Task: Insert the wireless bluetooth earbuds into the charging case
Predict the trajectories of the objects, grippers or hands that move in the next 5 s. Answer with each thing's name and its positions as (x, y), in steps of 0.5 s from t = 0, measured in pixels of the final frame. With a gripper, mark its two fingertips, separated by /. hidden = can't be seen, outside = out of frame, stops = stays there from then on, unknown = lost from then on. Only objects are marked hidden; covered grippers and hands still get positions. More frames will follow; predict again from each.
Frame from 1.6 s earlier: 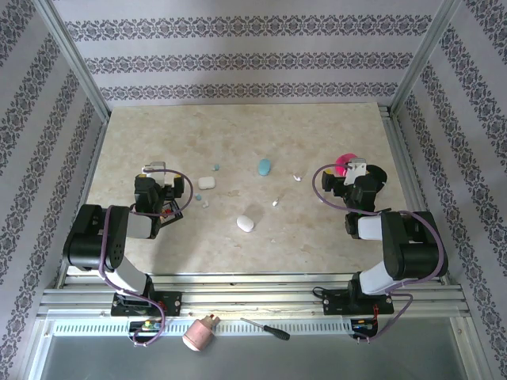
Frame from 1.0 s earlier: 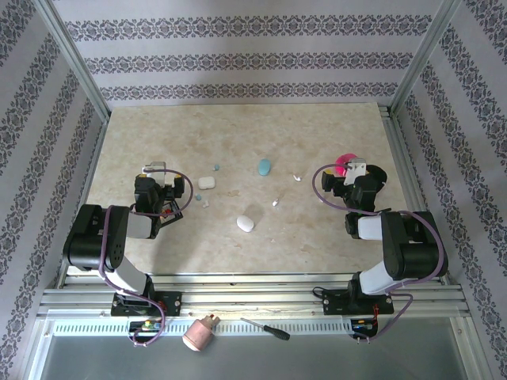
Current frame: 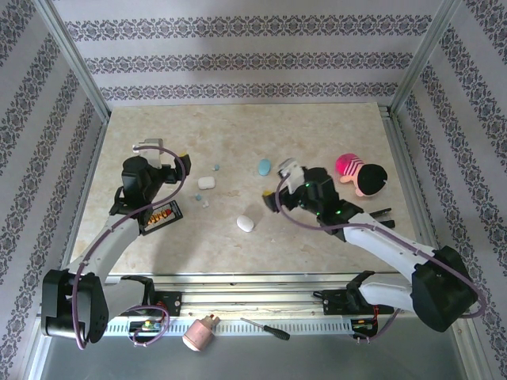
white oval charging case: (246, 223) (246, 223) (246, 223) (246, 221) (248, 211) (255, 193) (251, 187) (247, 187) stops
robot's left gripper: (156, 154)/(184, 155) (164, 164)/(190, 164) (164, 166)/(189, 165) (162, 167)/(188, 165) (188, 167)/(212, 176) (217, 167)/(232, 188) (234, 179)/(240, 203) (243, 182)/(245, 200) (245, 187)/(246, 201) stops
robot's right gripper: (266, 191)/(288, 174) (242, 232)/(260, 211) (245, 231)/(257, 218) (246, 227)/(253, 219) (246, 220)/(252, 213) (258, 200)/(263, 194) (257, 195)/(259, 188) (252, 196)/(254, 189) (251, 196)/(252, 190) (251, 198)/(252, 191) (252, 200)/(253, 194)

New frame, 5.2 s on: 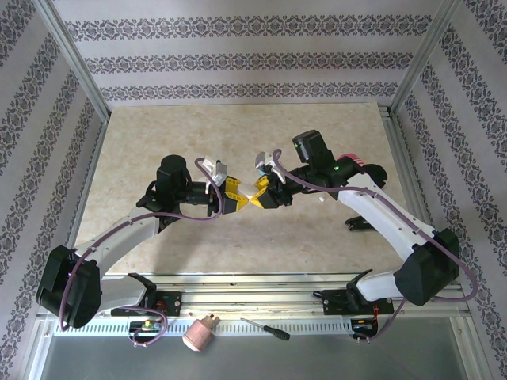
white oval charging case: (247, 191) (248, 191) (248, 192) (248, 190) (249, 185) (246, 177) (241, 169) (214, 151) (190, 141) (184, 141) (182, 142)
robot's left gripper: (246, 191)/(247, 200) (247, 192)/(247, 201) (247, 192)/(247, 200) (247, 192)/(247, 201) (247, 188)/(248, 196) (247, 182)/(248, 190) (245, 176)/(248, 185) (211, 151)/(217, 158) (184, 143)/(191, 147) (182, 146)/(189, 150) (180, 148)/(187, 152)
robot's right gripper: (252, 200)/(253, 194) (251, 201)/(254, 187) (253, 195)/(257, 180) (256, 187)/(264, 169) (274, 171)/(283, 155) (298, 153)/(313, 152) (307, 173)/(324, 180) (262, 186)/(277, 189) (222, 195)/(234, 197) (208, 197)/(215, 198) (206, 200)/(212, 201)

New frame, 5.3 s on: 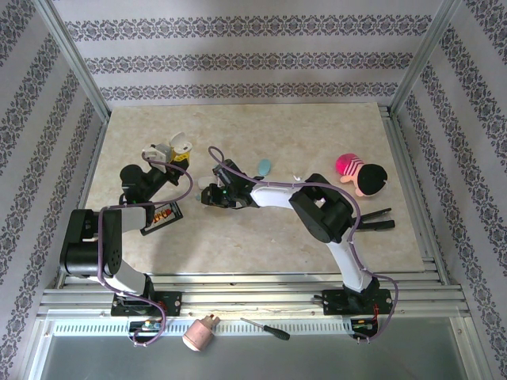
white oval charging case: (181, 143) (180, 143) (180, 143) (180, 143) (187, 147) (210, 155) (235, 169) (246, 175) (250, 175) stops
robot's left gripper: (179, 148)/(186, 152) (179, 148)/(186, 152) (179, 148)/(186, 152) (178, 147)/(185, 152) (181, 149)/(188, 154) (202, 154)/(208, 160) (232, 171)/(237, 179) (243, 176)/(247, 183) (248, 175)/(252, 183) stops
robot's right gripper: (203, 200)/(209, 201) (202, 201)/(208, 202) (200, 203)/(205, 204) (201, 203)/(204, 204) (225, 201)/(228, 202) (267, 189)/(270, 190) (278, 189)/(281, 190) (268, 178)/(271, 179) (250, 173)/(253, 173) stops

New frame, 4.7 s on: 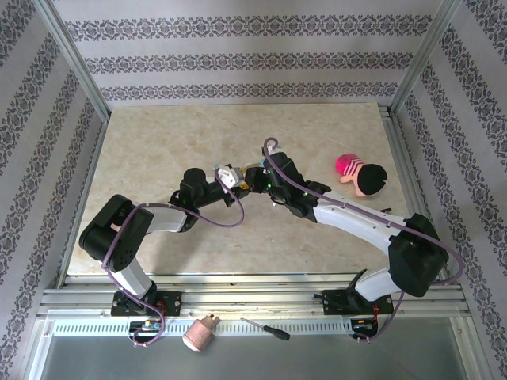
robot's right gripper: (248, 173)/(250, 174) (250, 175)/(252, 175) (246, 175)/(256, 176) (284, 176)/(296, 179) (326, 197)/(336, 202) (316, 191)/(326, 195) (307, 190)/(316, 192) (312, 185)/(321, 189) (317, 195)/(325, 201) (314, 191)/(321, 196) (315, 190)/(321, 194)

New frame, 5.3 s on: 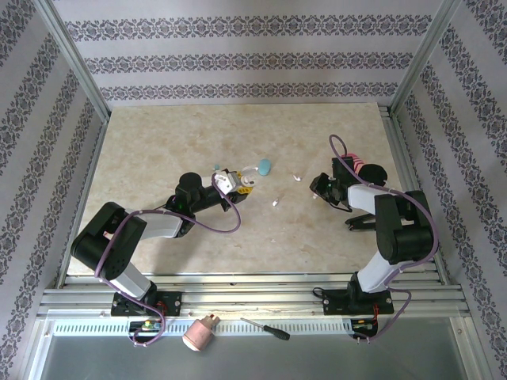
white earbud: (315, 196) (315, 196) (314, 196) (312, 195) (311, 195) hidden (266, 180) (260, 184) stops
robot's right gripper: (314, 186)/(318, 189) (312, 187)/(319, 192) (309, 190)/(315, 194) (310, 190)/(314, 192) (308, 189)/(311, 191) (288, 182)/(292, 184) (266, 178)/(269, 178) (262, 181)/(265, 180) (260, 179)/(263, 179) stops

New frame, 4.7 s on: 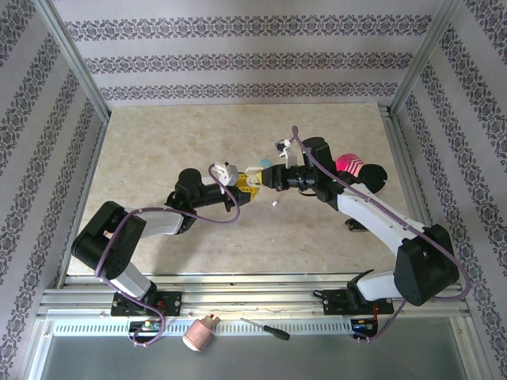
white oval charging case: (254, 177) (253, 177) (252, 174) (250, 172) (250, 175) (250, 176) (249, 173) (248, 170) (251, 168) (258, 164) (262, 149)
robot's left gripper: (254, 181)/(257, 188) (253, 179)/(256, 186) (252, 178)/(255, 185) (249, 174)/(253, 182) (248, 176)/(251, 184) (247, 176)/(251, 184) (246, 171)/(250, 178) (245, 167)/(249, 175) (244, 165)/(250, 176) (229, 168)/(245, 190) (220, 175)/(239, 194)
robot's right gripper: (258, 176)/(262, 176) (259, 177)/(263, 176) (258, 178)/(264, 177) (257, 170)/(270, 169) (251, 159)/(266, 160) (255, 166)/(269, 168) (252, 171)/(259, 179) (244, 165)/(245, 172) (245, 166)/(246, 170) (255, 162)/(257, 166) (256, 143)/(259, 147)

